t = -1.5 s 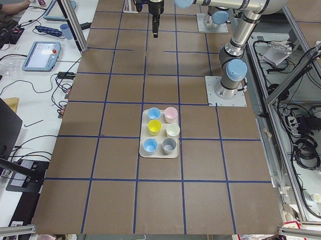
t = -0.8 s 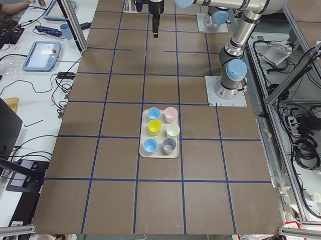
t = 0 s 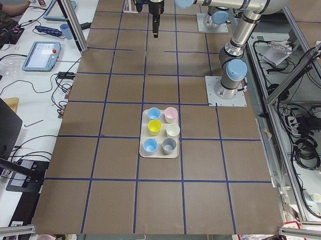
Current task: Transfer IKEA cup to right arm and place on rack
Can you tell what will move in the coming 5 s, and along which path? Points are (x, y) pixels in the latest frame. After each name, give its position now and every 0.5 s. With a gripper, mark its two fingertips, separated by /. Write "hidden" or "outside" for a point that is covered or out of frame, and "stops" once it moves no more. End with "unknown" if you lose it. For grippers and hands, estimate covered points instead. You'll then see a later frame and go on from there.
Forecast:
yellow cup: (154, 127) (154, 127) (154, 127) (154, 127) (154, 127) (154, 127) (154, 127) (154, 127) (154, 127) (153, 123) (150, 110)
robot's left gripper: (156, 38)/(157, 28) (154, 54)/(157, 43) (145, 87)/(152, 75) (141, 114)/(150, 101) (143, 127)/(153, 115) (146, 132)/(156, 120) (144, 135)/(154, 124) (144, 137)/(154, 126) (146, 136)/(154, 127) (150, 132)/(150, 131) (147, 130)/(147, 130)

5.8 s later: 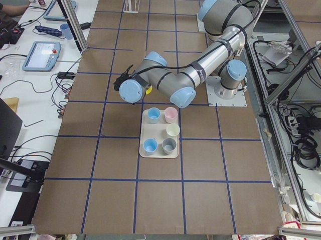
yellow cup: (145, 88) hidden hidden (148, 7) hidden hidden hidden hidden hidden hidden hidden
robot's left gripper: (141, 93)/(142, 92) (141, 51)/(141, 50) (147, 25)/(147, 25) (152, 3)/(152, 3) outside outside outside stops

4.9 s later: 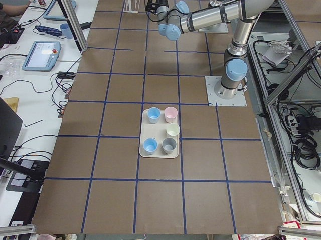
robot's left gripper: outside outside outside outside outside outside outside (153, 3)/outside (150, 24)/(152, 9) (145, 49)/(147, 35) (140, 53)/(144, 43)

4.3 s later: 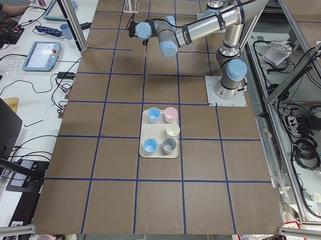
robot's left gripper: (147, 40)/(149, 26) (142, 55)/(145, 43) (140, 44)/(145, 36) (141, 40)/(145, 31) (142, 41)/(144, 31) (143, 40)/(144, 29) stops

